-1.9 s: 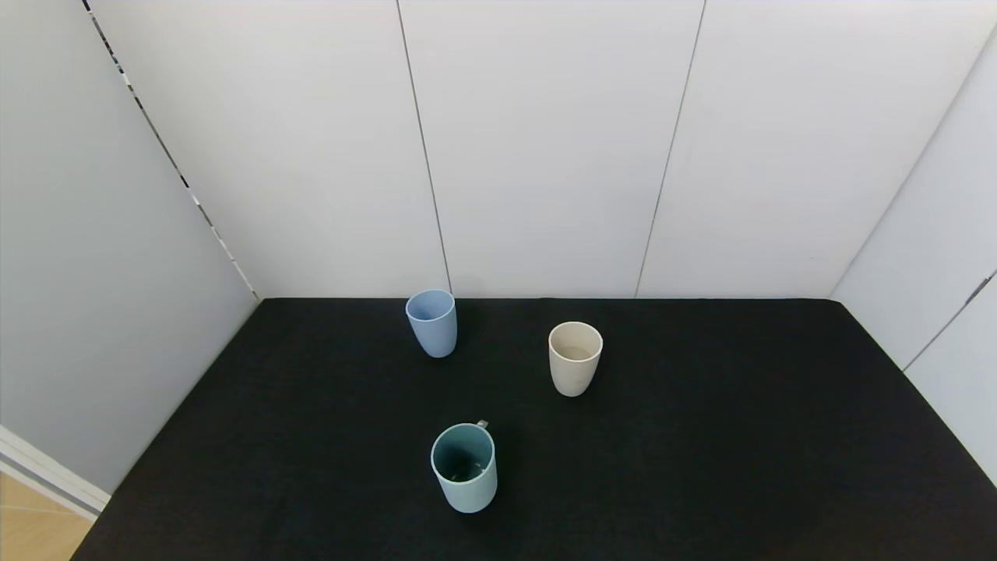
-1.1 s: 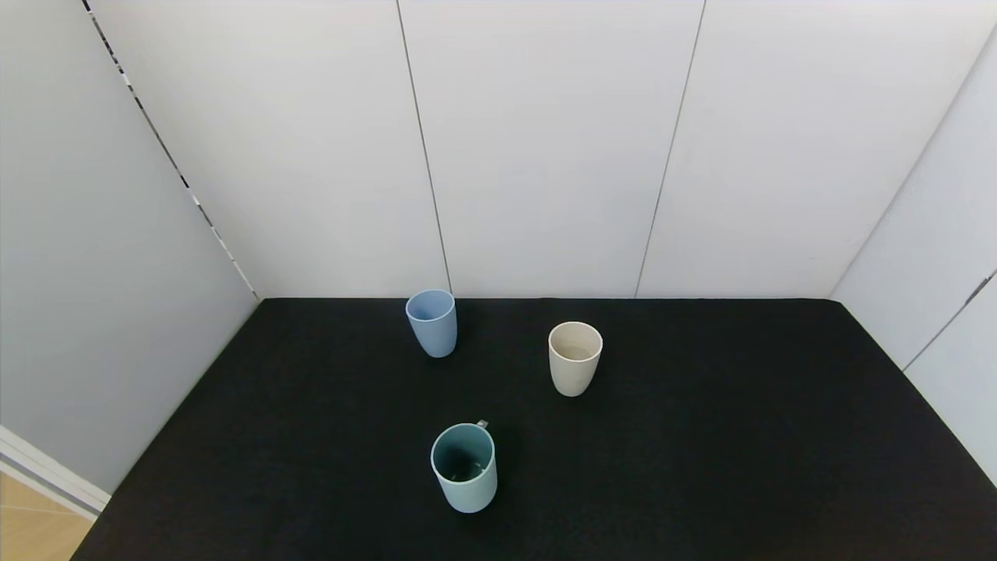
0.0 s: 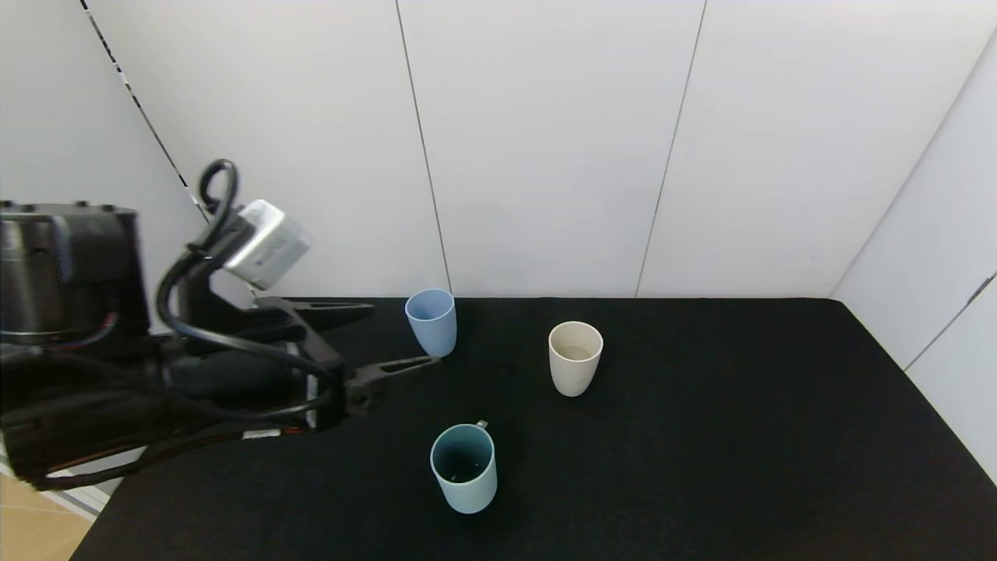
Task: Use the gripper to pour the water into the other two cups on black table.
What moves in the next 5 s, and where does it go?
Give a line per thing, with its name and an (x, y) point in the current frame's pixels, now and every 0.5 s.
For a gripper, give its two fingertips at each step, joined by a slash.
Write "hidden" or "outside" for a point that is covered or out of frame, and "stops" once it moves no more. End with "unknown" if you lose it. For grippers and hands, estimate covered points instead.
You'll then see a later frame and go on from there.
cream cup: (575, 357) (575, 357) (575, 357) (575, 357) (575, 357) (575, 357) (575, 357) (575, 357) (575, 356) (575, 353) (544, 317)
robot's left gripper: (365, 317)/(428, 363) (480, 328)/(542, 369) (523, 343)/(585, 378) (540, 354)/(603, 382) (542, 351)/(604, 375) (538, 350)/(598, 370) (533, 341)/(591, 358) (538, 342)/(595, 360) (548, 345)/(591, 358) (550, 345)/(591, 357) (524, 311)/(566, 322)

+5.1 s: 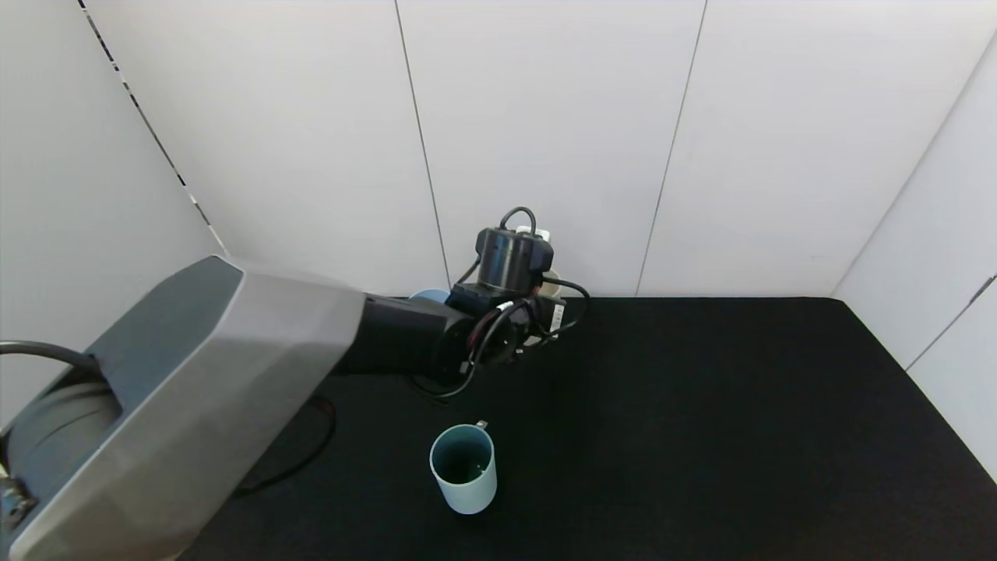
cream cup: (534, 305) (461, 253) (403, 255) (354, 268) (325, 278) (351, 282) (375, 285) (384, 280) (391, 275) (388, 271) (386, 267)
robot's left gripper: (511, 296)/(554, 307) (439, 240)/(485, 251) (336, 223)/(386, 236) (281, 247)/(330, 266) (297, 262)/(341, 288) (331, 269)/(367, 299) (350, 267)/(382, 300) (357, 260)/(385, 295) (365, 254)/(387, 291) (362, 247)/(383, 286) (359, 242)/(379, 282)

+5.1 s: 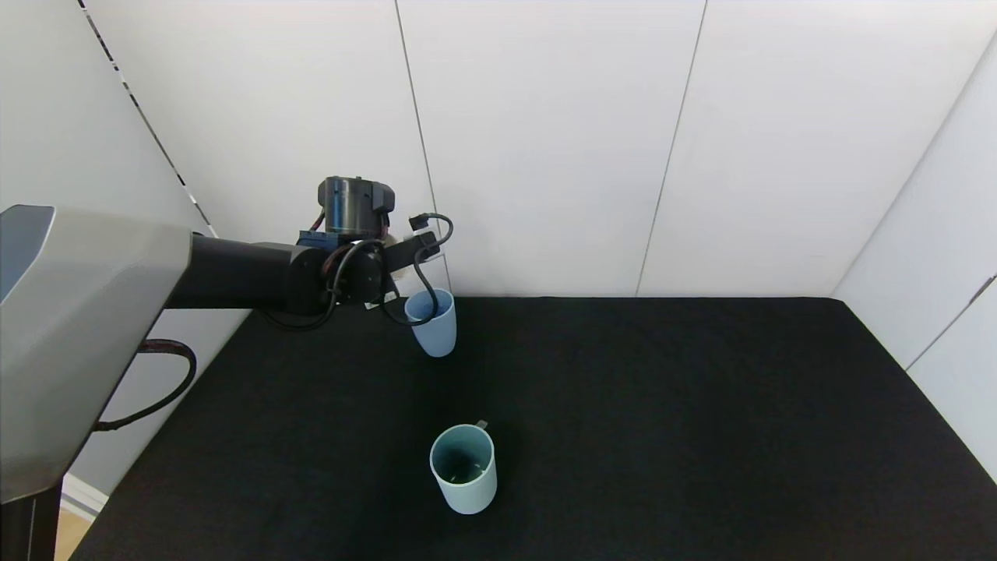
cream cup: (385, 266) (382, 264) (381, 263) (383, 268) (384, 280) (374, 311) (367, 361) (380, 414) (385, 431) (390, 427) (396, 426)
robot's left gripper: (358, 241)/(377, 281) (355, 237)/(373, 278) (353, 236)/(371, 277) (354, 245)/(378, 282) (358, 250)/(392, 283) (345, 285)/(387, 317) (319, 329)/(367, 371) (340, 377)/(383, 428) (353, 397)/(389, 453) (370, 391)/(397, 448) (388, 379)/(406, 437)

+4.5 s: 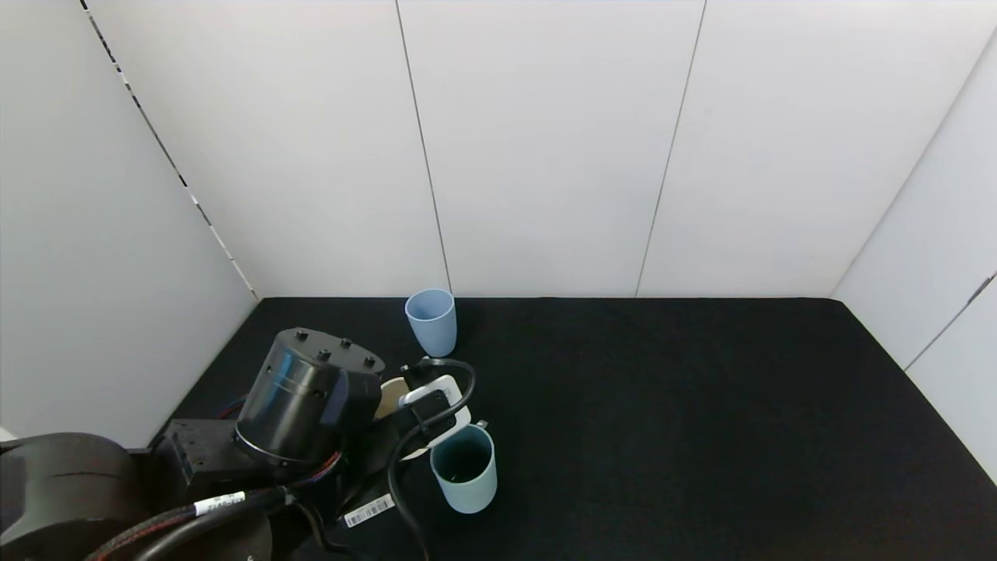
cream cup: (389, 427) (396, 426) (402, 425) (407, 423) (402, 421) (396, 418) (393, 415) (393, 414) (395, 410) (390, 401) (296, 388)
robot's left gripper: (368, 392)/(396, 449) (388, 380)/(406, 438) (395, 371)/(407, 430) (400, 370)/(408, 429) (400, 372)/(405, 432) (396, 369)/(397, 429) (394, 368)/(393, 428) (395, 367)/(396, 427) (377, 365)/(398, 424) (351, 376)/(401, 419) (278, 372)/(334, 397)

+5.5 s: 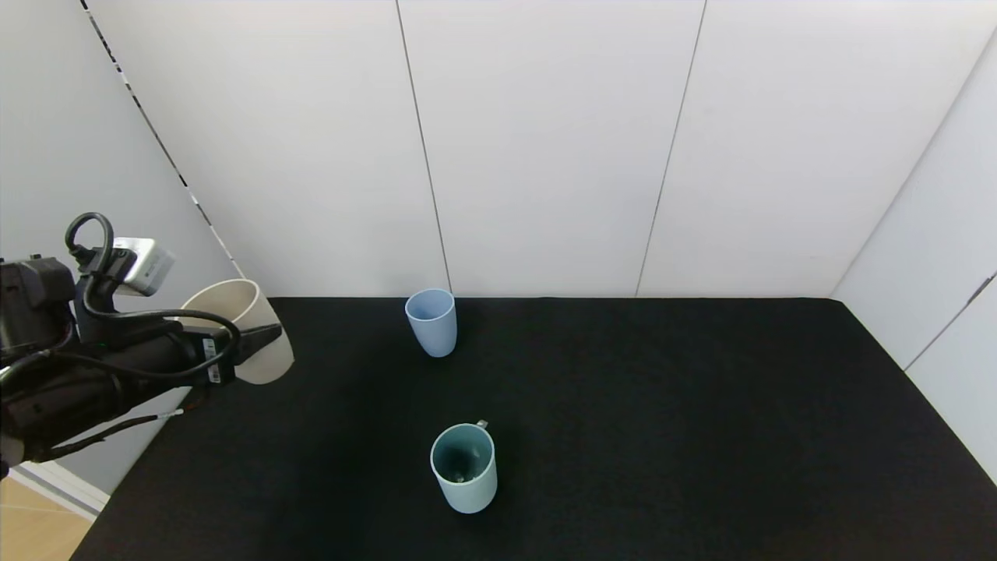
cream cup: (241, 330) (250, 344) (265, 360) (272, 368) (275, 374) (277, 379) stops
robot's left gripper: (216, 329)/(271, 333) (226, 341)/(273, 341) (246, 360)/(290, 360) (253, 369)/(296, 370) (257, 376)/(300, 377) (260, 380)/(302, 381) (260, 380)/(302, 381) (254, 381)/(307, 382) (239, 361)/(300, 363) (211, 335)/(281, 338) (160, 348)/(244, 352)

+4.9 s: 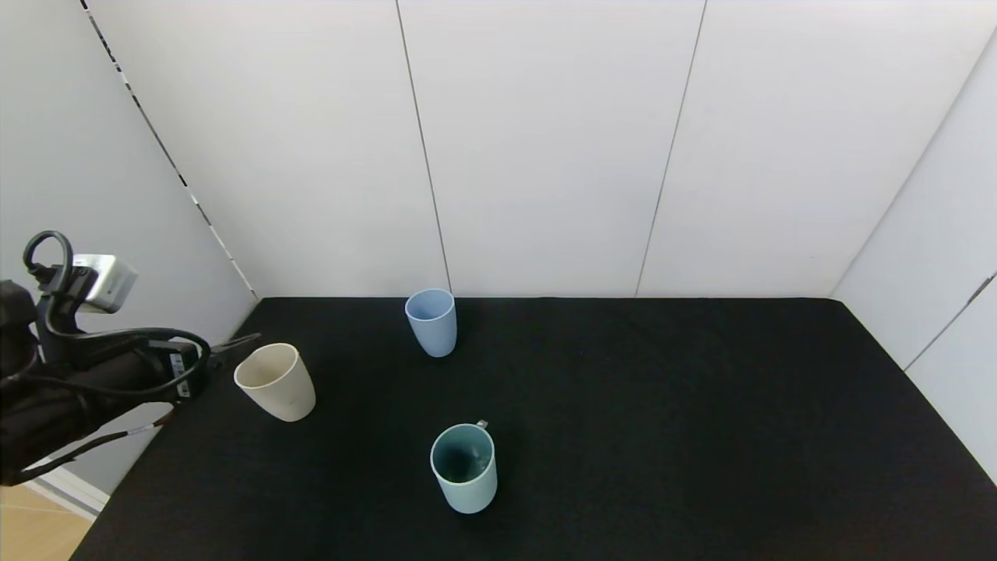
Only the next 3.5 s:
robot's left gripper: (174, 336)/(254, 339) (117, 392)/(213, 398) (75, 482)/(178, 500) outside outside outside outside outside

